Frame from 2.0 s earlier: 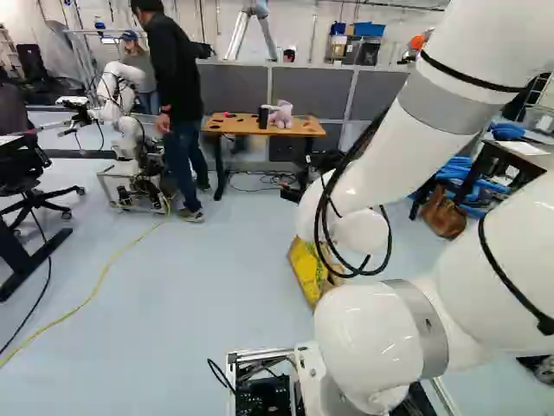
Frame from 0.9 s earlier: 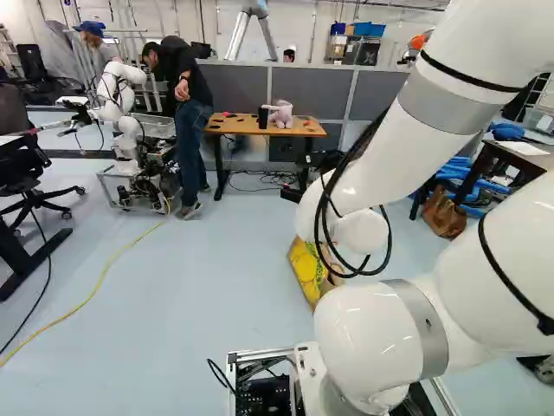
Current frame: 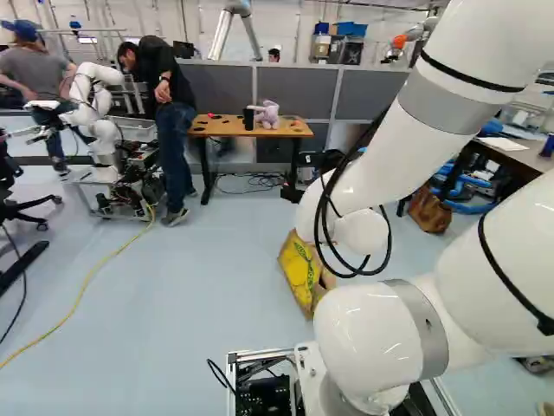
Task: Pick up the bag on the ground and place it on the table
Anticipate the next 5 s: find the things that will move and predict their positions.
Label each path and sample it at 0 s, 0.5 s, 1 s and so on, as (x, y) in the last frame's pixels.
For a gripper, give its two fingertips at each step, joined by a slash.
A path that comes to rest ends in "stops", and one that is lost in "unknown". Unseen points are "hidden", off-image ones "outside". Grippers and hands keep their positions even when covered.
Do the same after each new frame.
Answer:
yellow and tan tote bag: (306, 274) (288, 277) (288, 283) stops
robot's right gripper: (286, 187)/(324, 185) (286, 187)/(324, 185) (286, 187)/(324, 185) (286, 185)/(323, 184) (284, 183)/(320, 182) (282, 189)/(316, 188) (281, 201)/(314, 199) (280, 211)/(312, 210) (280, 217)/(311, 216) (279, 224)/(310, 222) (279, 230)/(308, 229)

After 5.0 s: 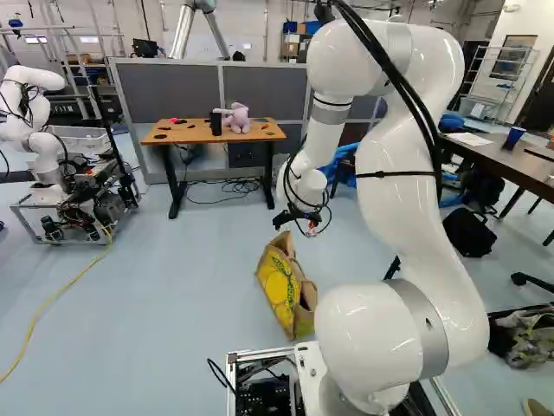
robot's right gripper: (279, 230)/(308, 229) (279, 235)/(308, 234) (280, 239)/(308, 237) (281, 241)/(308, 240) (281, 246)/(307, 245) (280, 252)/(306, 251) (280, 258)/(305, 254) (280, 265)/(303, 257) (280, 270)/(302, 261) (279, 274)/(302, 266) (279, 279)/(301, 270)

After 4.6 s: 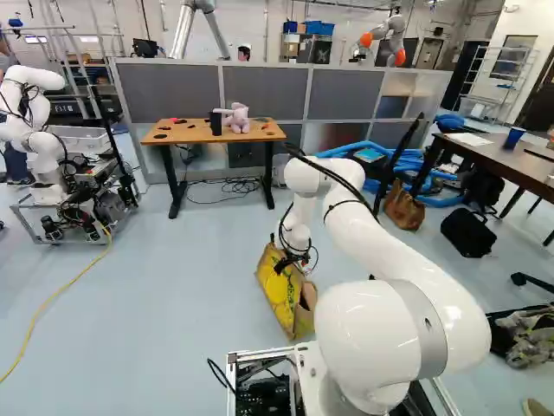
yellow and tan tote bag: (287, 288) (288, 289) (288, 291) (288, 292) (289, 289) (290, 285) (290, 281) (290, 278) (291, 273) (292, 268) (293, 264)
robot's right gripper: (279, 275)/(302, 267) (279, 280)/(301, 271) (279, 283)/(300, 274) (287, 281)/(292, 279) (289, 278)/(290, 277) (290, 274)/(291, 273) (290, 269)/(291, 269) (291, 265)/(292, 264) (291, 260)/(292, 260) (292, 255)/(293, 255) (293, 250)/(294, 249)

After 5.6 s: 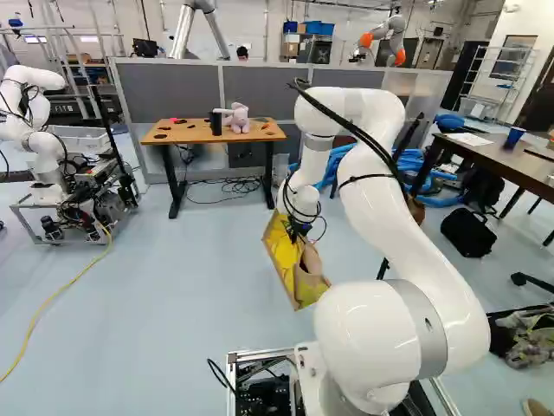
yellow and tan tote bag: (294, 259) (296, 255) (296, 250) (297, 246) (298, 240) (299, 234) (300, 228) (301, 222) (302, 216) (302, 210) (303, 203)
robot's right gripper: (293, 244)/(294, 244) (294, 240)/(295, 240) (294, 236)/(295, 236) (295, 231)/(296, 231) (296, 226)/(297, 226) (296, 221)/(297, 221) (297, 216)/(298, 216) (298, 210)/(299, 210) (299, 205)/(300, 204) (299, 198)/(301, 198) (300, 192)/(302, 192)

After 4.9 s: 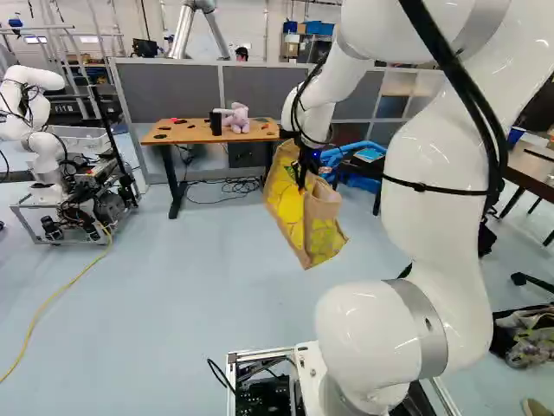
yellow and tan tote bag: (303, 205) (304, 198) (305, 191) (306, 183) (307, 176) (309, 168) (310, 160) (312, 152) (315, 142) (316, 137) (316, 137)
robot's right gripper: (300, 193)/(301, 193) (301, 187)/(302, 187) (302, 180)/(303, 180) (303, 173)/(304, 172) (304, 165)/(305, 165) (305, 157)/(306, 157) (306, 149)/(308, 149) (308, 140)/(309, 140) (309, 131)/(310, 131) stops

